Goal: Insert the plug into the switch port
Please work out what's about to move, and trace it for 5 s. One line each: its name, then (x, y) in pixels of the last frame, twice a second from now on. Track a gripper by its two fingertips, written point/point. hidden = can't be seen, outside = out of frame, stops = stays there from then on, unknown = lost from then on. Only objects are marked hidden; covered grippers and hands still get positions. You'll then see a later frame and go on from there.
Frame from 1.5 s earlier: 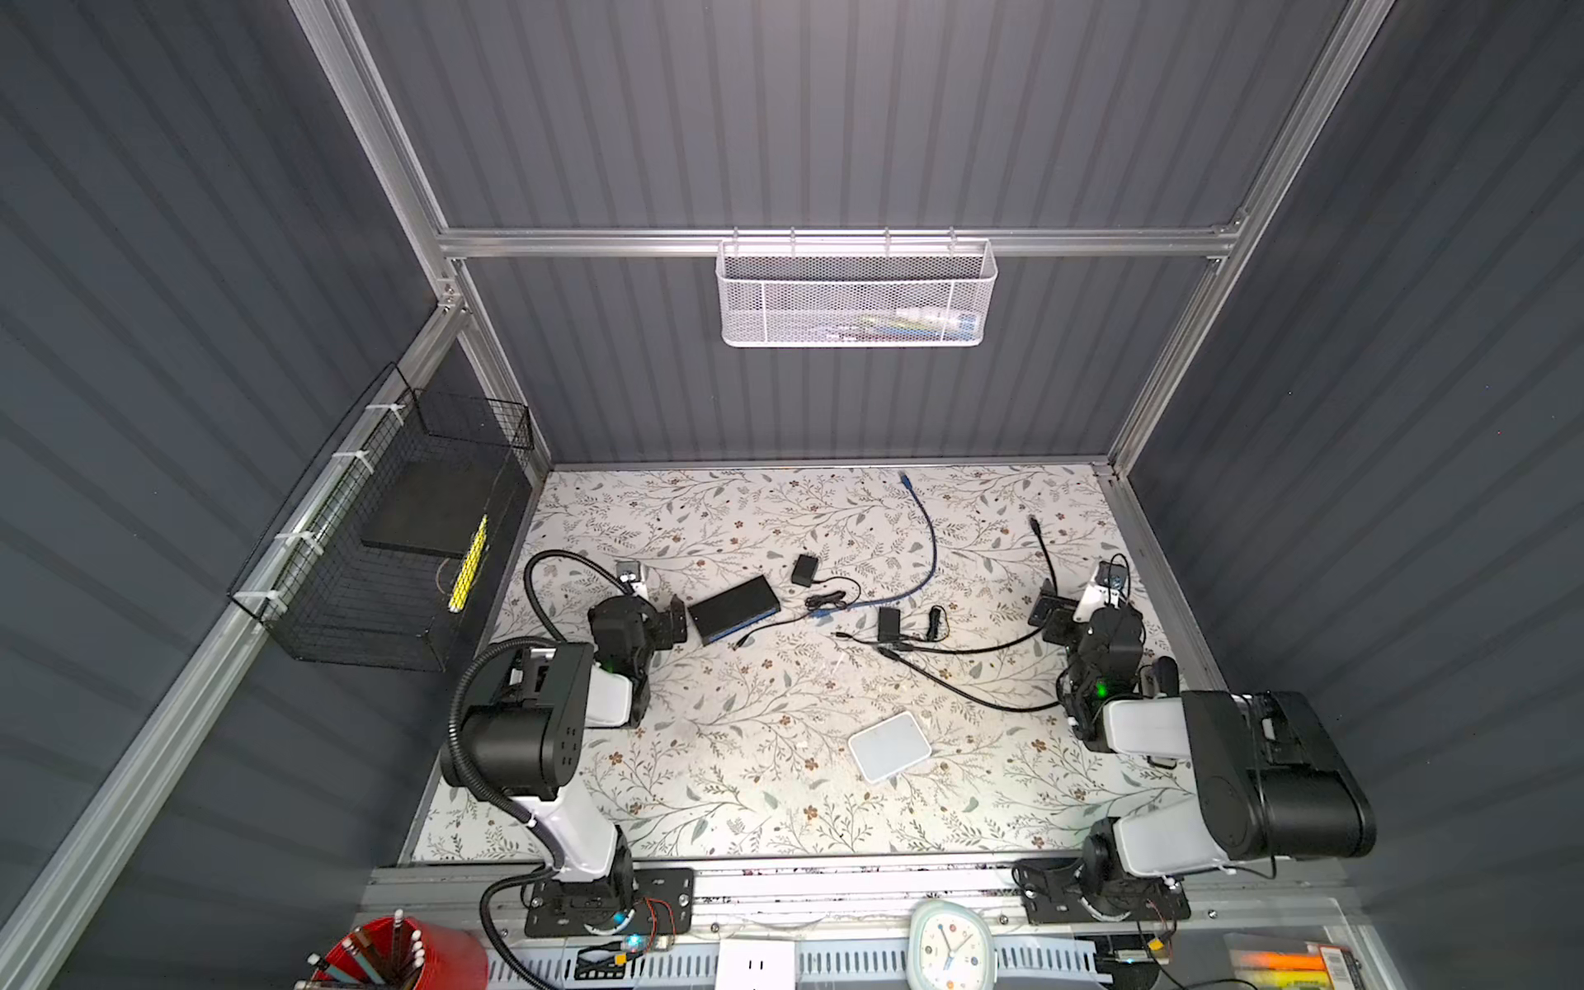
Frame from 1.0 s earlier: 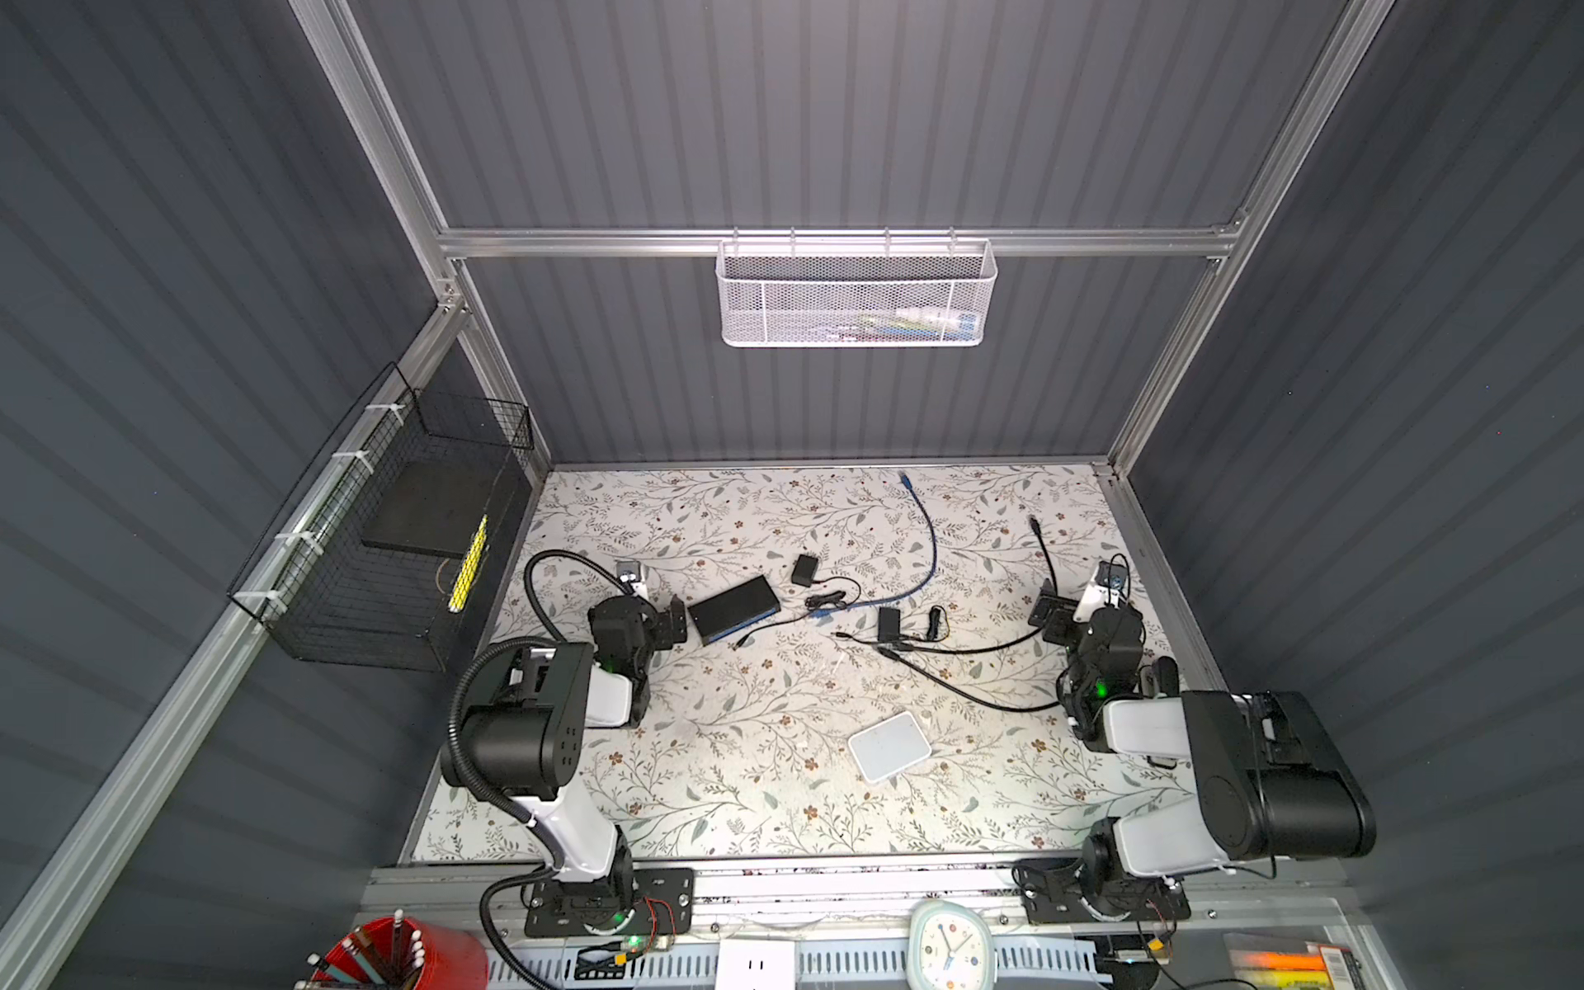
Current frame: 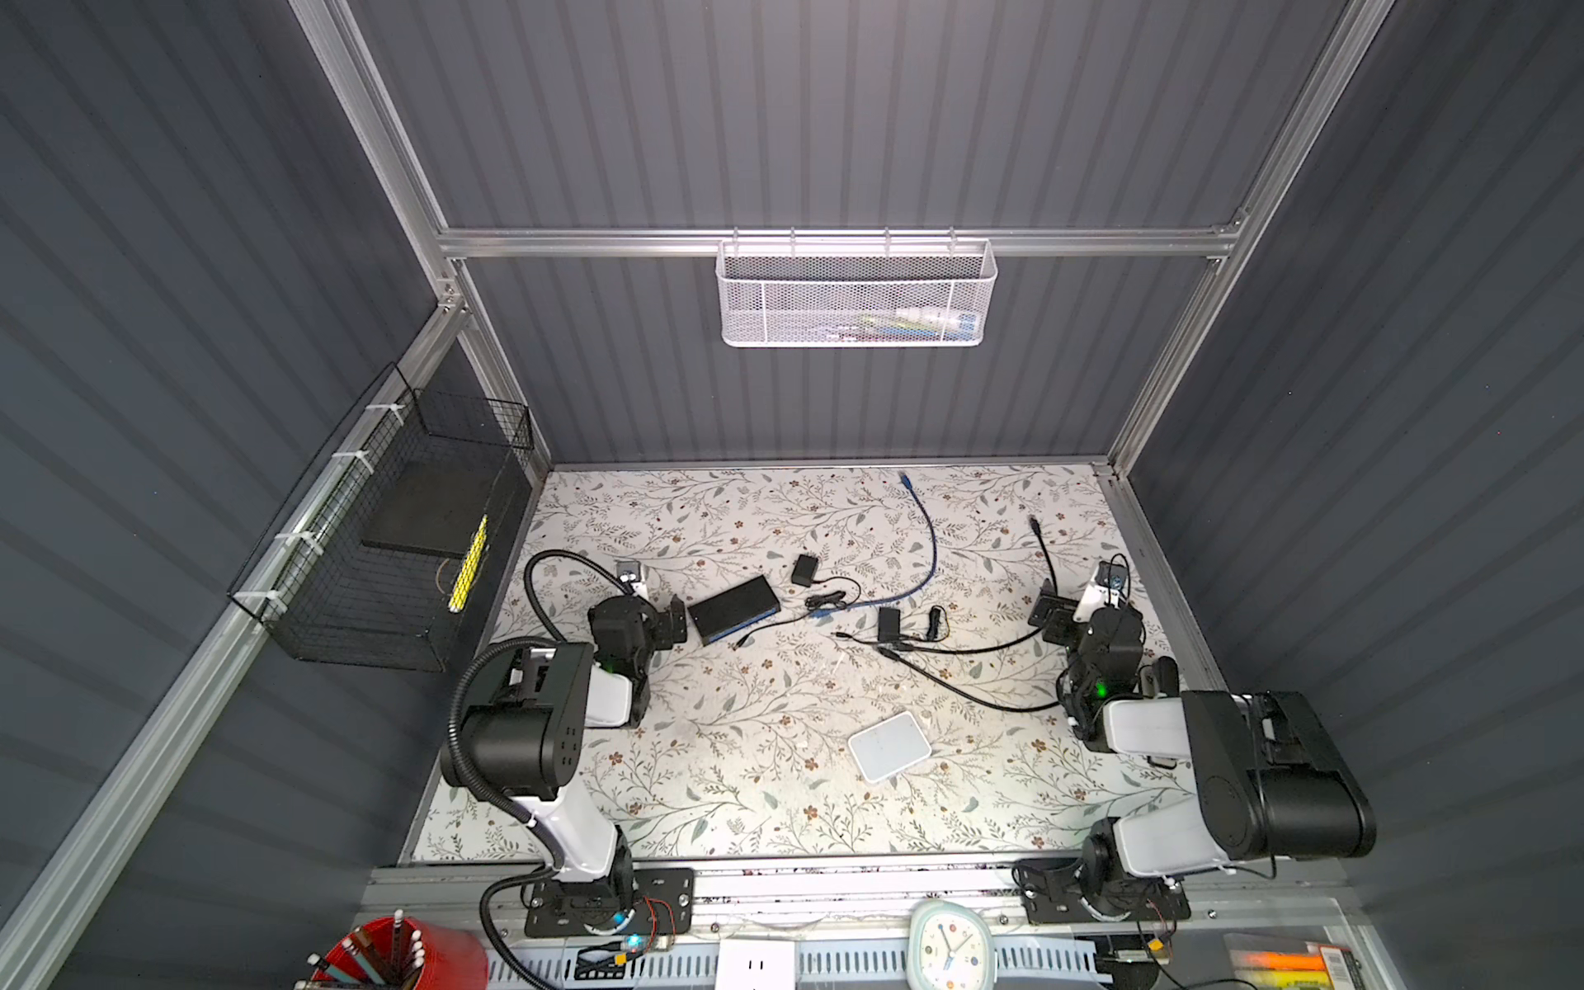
white network switch: (888, 747) (888, 747) (888, 747) (888, 747) (888, 747) (888, 747) hidden hidden (891, 742) (889, 735) (900, 715)
robot's left gripper: (616, 602)/(673, 598) (616, 594)/(673, 591) (603, 574)/(663, 564) (629, 611)/(688, 597) (727, 643)/(787, 652) (825, 699)/(876, 743) (859, 708)/(903, 758) (863, 714)/(904, 768) (857, 727)/(896, 781) (864, 732)/(891, 770) (876, 683)/(904, 726)
robot's right gripper: (1046, 583)/(1108, 596) (1047, 582)/(1109, 595) (1059, 549)/(1123, 566) (1029, 598)/(1090, 621) (1011, 649)/(1069, 679) (1001, 686)/(1055, 718) (999, 687)/(1050, 721) (998, 687)/(1048, 722) (997, 685)/(1046, 719) (992, 679)/(1038, 713) (978, 682)/(1015, 712)

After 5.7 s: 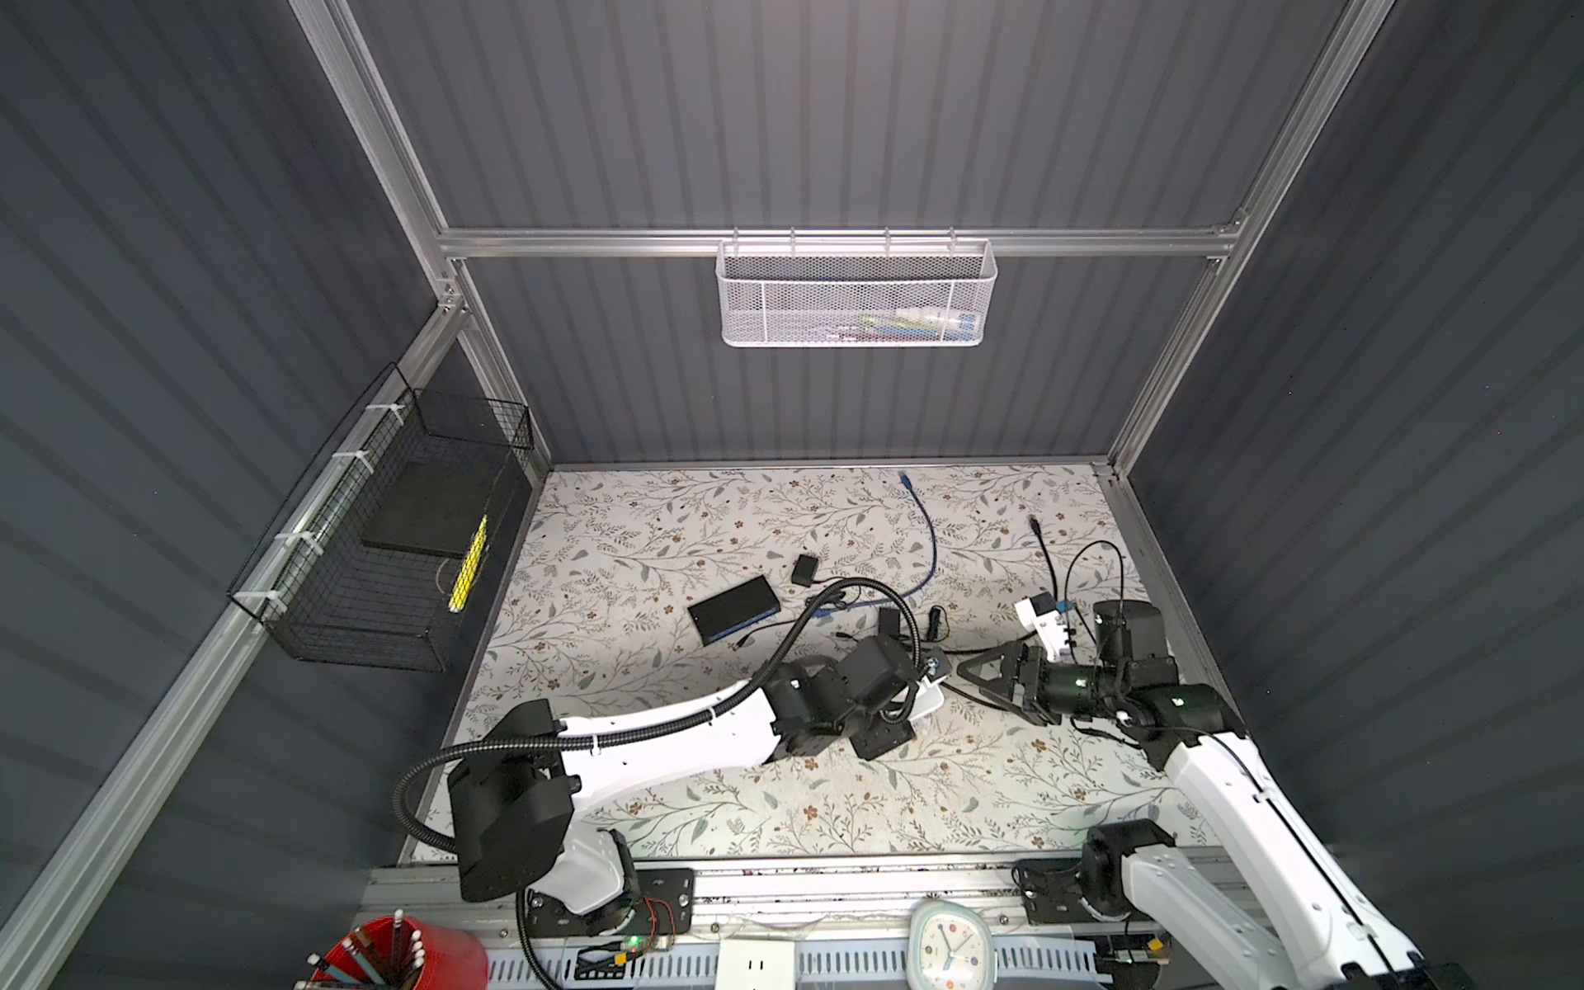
white network switch: (911, 703) (921, 693) (923, 693) (919, 667) (916, 641) (929, 564) (921, 543) (902, 536) (894, 527) (884, 522) (879, 526)
robot's left gripper: (881, 678)/(904, 724) (891, 669)/(915, 715) (893, 668)/(916, 714) (888, 667)/(912, 713) (826, 595)/(882, 639) (821, 580)/(878, 581) (862, 563)/(901, 547) (874, 545)/(899, 529) (876, 537)/(892, 522) stops
robot's right gripper: (959, 670)/(980, 689) (935, 672)/(953, 684) (926, 673)/(938, 680) (922, 672)/(929, 675) (940, 633)/(944, 637) (958, 559)/(959, 566) (947, 545)/(946, 552) (923, 538)/(922, 544) (917, 535)/(916, 541) (905, 533)/(904, 539) (901, 535)/(901, 541)

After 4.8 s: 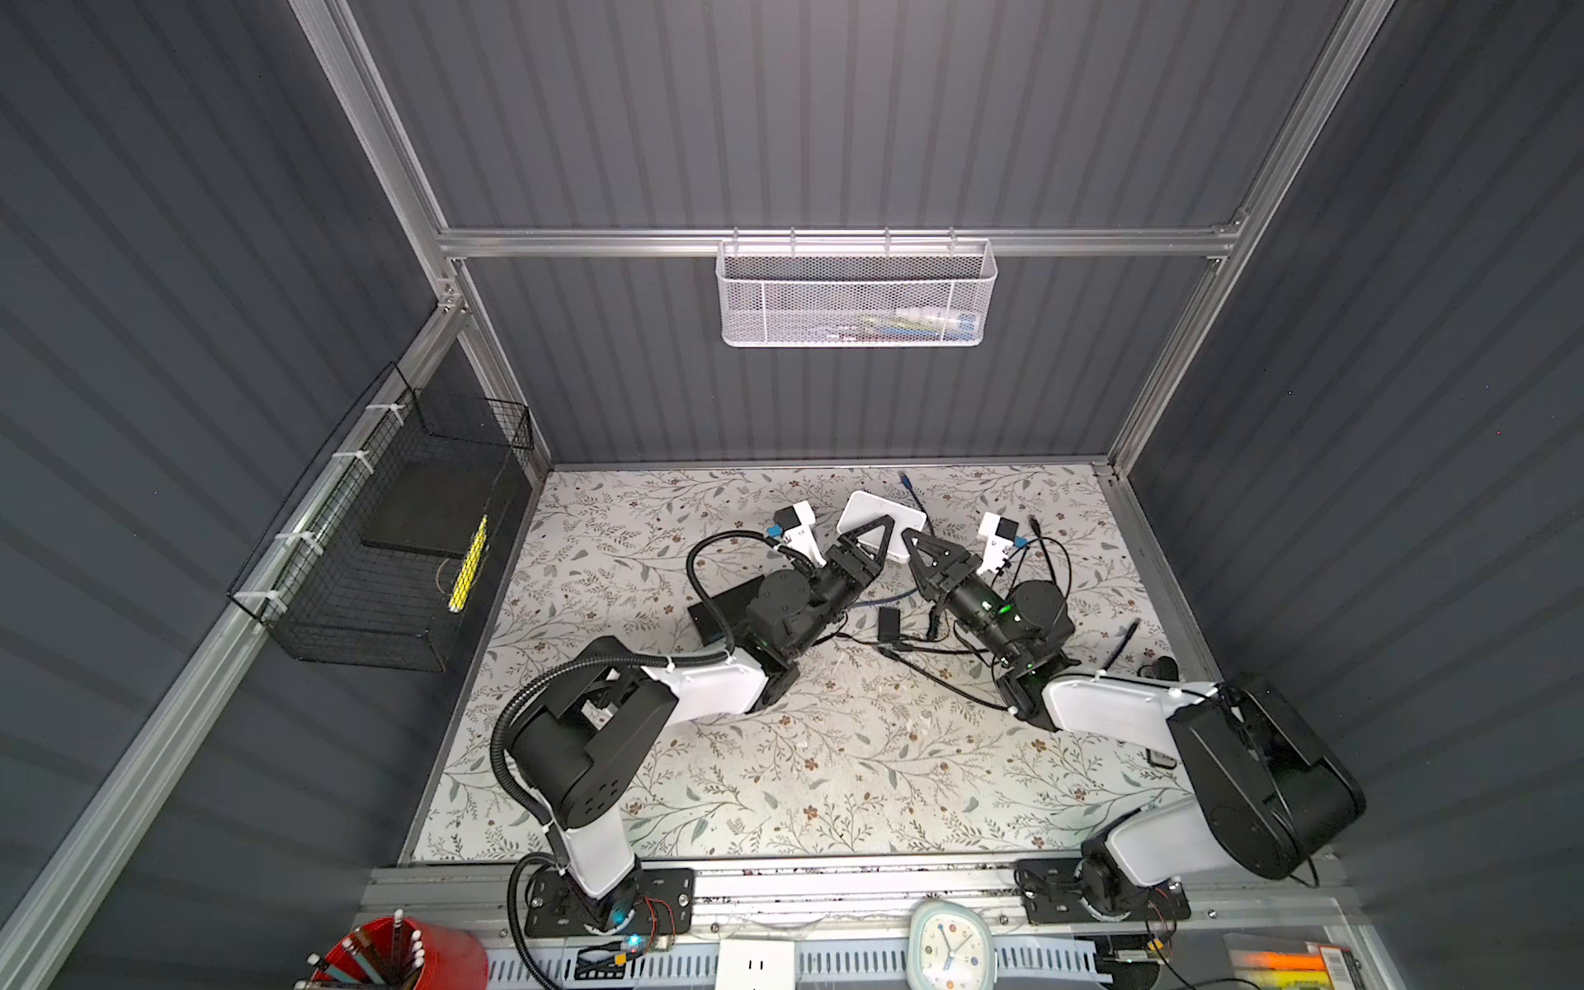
white network switch: (881, 525) (876, 527) (882, 526) (881, 534) (847, 547) (828, 578) (809, 582) (771, 590) (748, 596) stops
robot's left gripper: (880, 533)/(891, 520) (882, 533)/(891, 523) (883, 527)/(888, 520) (884, 536)/(888, 531) (846, 553)/(853, 547) (829, 583)/(836, 578) (817, 588)/(825, 584) (761, 602)/(769, 597) (747, 611)/(755, 605) stops
robot's right gripper: (902, 535)/(902, 540) (899, 536)/(899, 542) (899, 534)/(899, 540) (933, 551)/(934, 565) (939, 597)/(962, 603) (923, 630)/(947, 628) (906, 643)/(925, 639) (853, 633)/(868, 624) (852, 655)/(867, 644) stops

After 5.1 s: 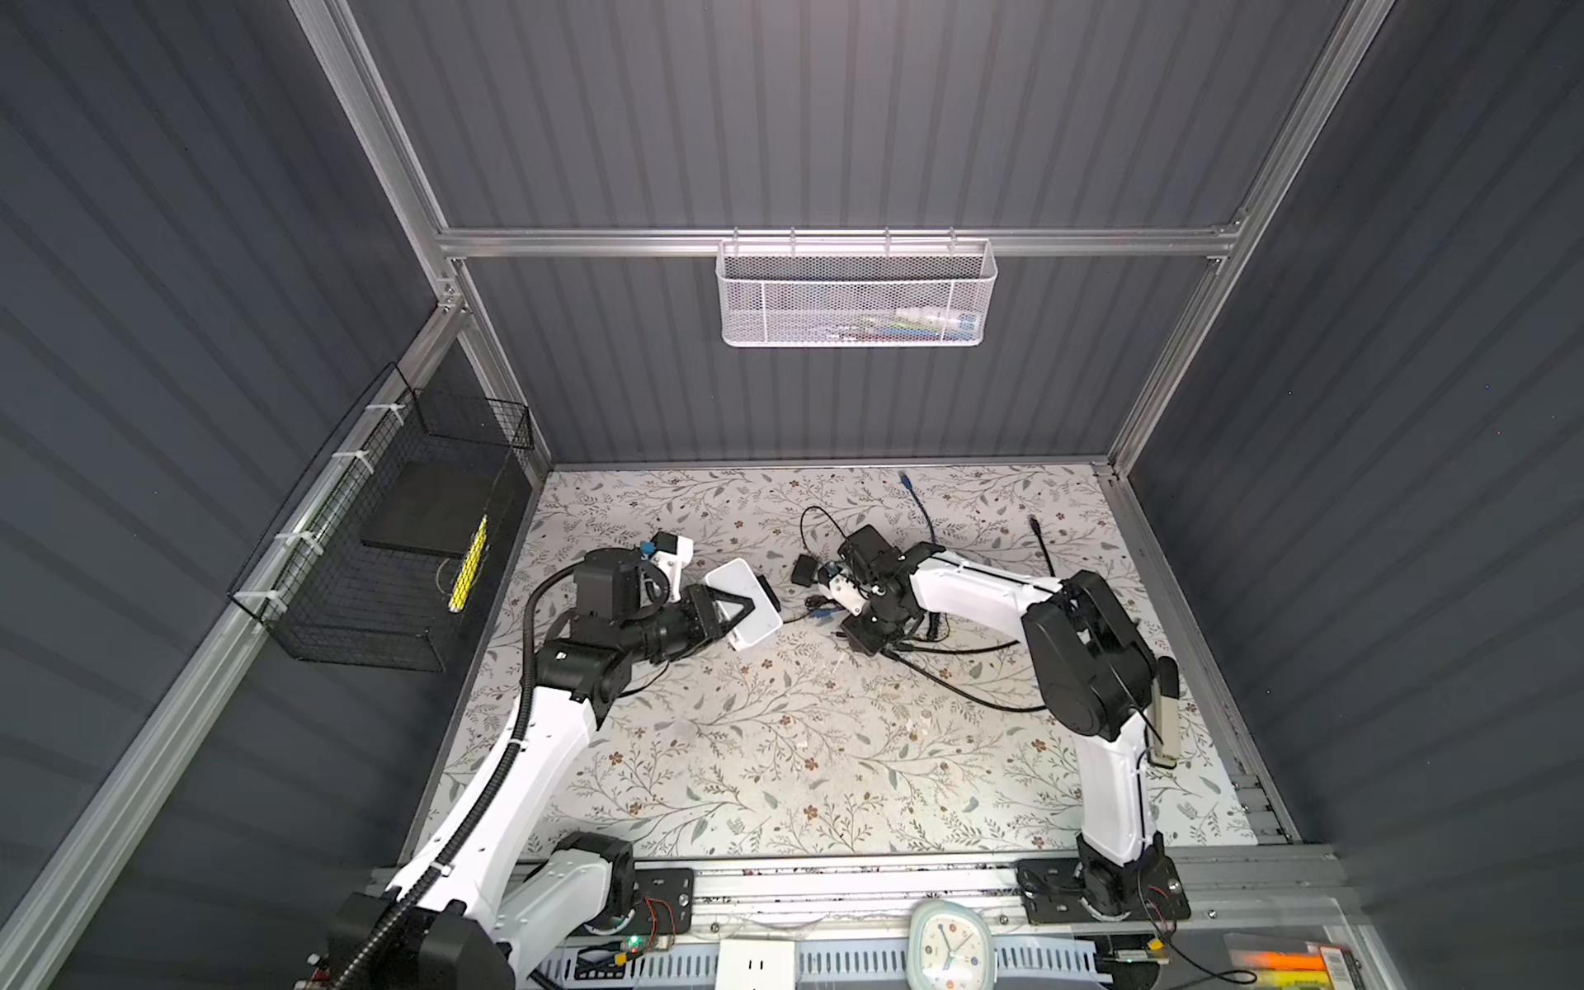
robot's right gripper: (853, 649)/(866, 637) (856, 645)/(862, 639) (866, 616)/(867, 615) (901, 634)/(902, 633) (916, 647)/(918, 647) (921, 661)/(923, 661) (915, 669)/(921, 667) (910, 668)/(921, 664) (899, 659)/(910, 655) (900, 658)/(911, 653) (913, 664)/(926, 659)

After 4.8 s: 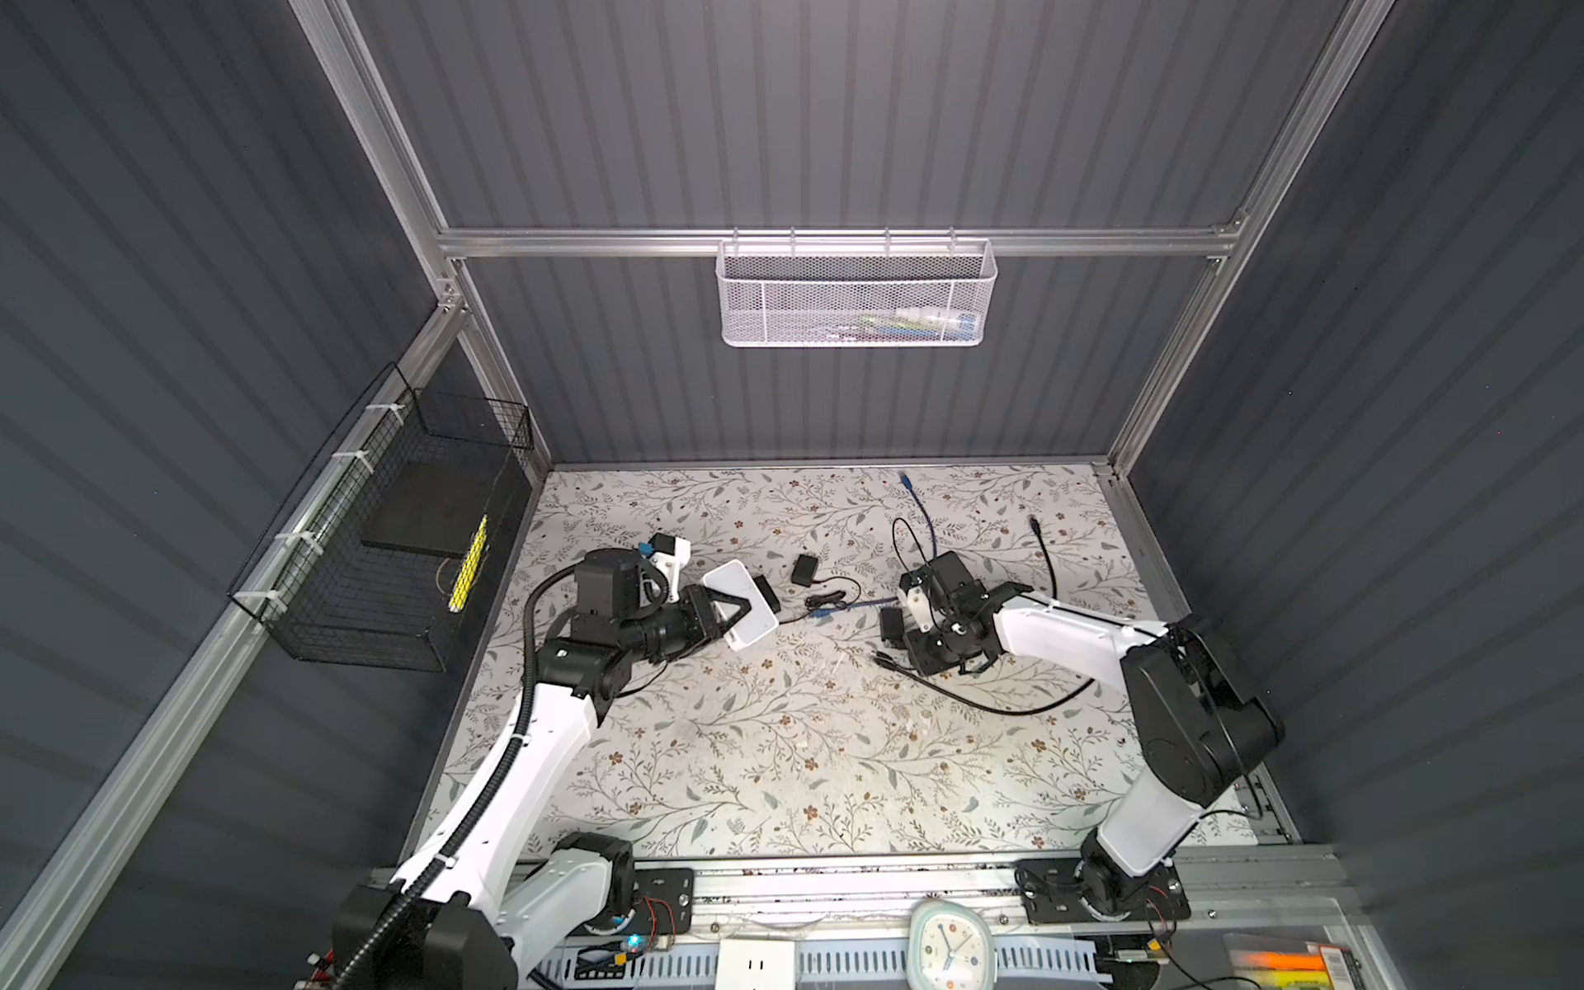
black power adapter with thin cord: (898, 626) (898, 626) (898, 626) (898, 626) (898, 626) (906, 619) (945, 584) (953, 574) (951, 591) (941, 614) (924, 605)
robot's right gripper: (911, 662)/(924, 657) (917, 665)/(932, 660) (918, 650)/(934, 649) (926, 660)/(943, 661) (924, 659)/(932, 660) (932, 586)/(933, 586) (949, 494)/(950, 495) (967, 497)/(969, 497) (960, 629)/(961, 629) (923, 652)/(925, 652) (908, 622)/(909, 623)

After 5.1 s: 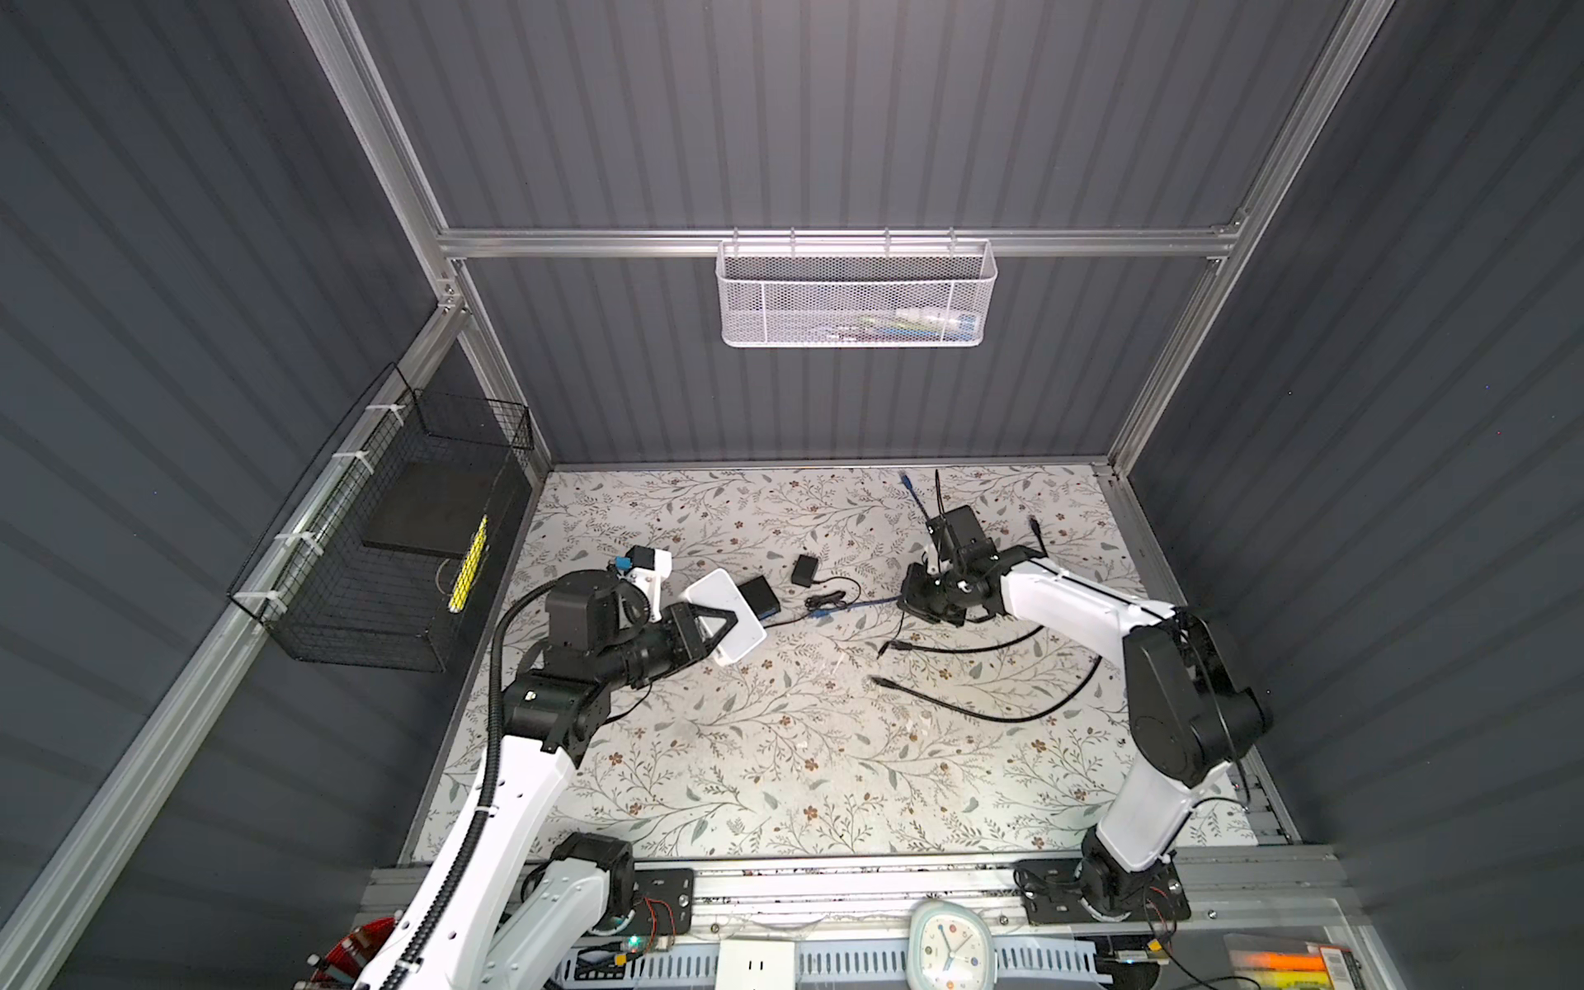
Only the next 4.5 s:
white network switch: (723, 616) (721, 619) (720, 621) (719, 622) (718, 623) (716, 628) (713, 636) (708, 643) stops
black power adapter with thin cord: (921, 601) (925, 604) (933, 611) (934, 613) (935, 615) hidden hidden hidden (958, 589) (958, 589)
robot's left gripper: (724, 622)/(733, 617) (722, 625)/(731, 620) (720, 627)/(729, 621) (720, 628)/(729, 623) (720, 628)/(729, 623) (720, 629)/(729, 624) (715, 642)/(724, 636) (710, 649)/(720, 644) stops
robot's right gripper: (901, 606)/(903, 607) (891, 573)/(892, 574) (922, 634)/(924, 635) (927, 649)/(930, 651) (923, 645)/(927, 647) (920, 651)/(938, 657) (914, 652)/(938, 649) (915, 659)/(928, 633) (912, 677)/(919, 650) (913, 678)/(919, 651)

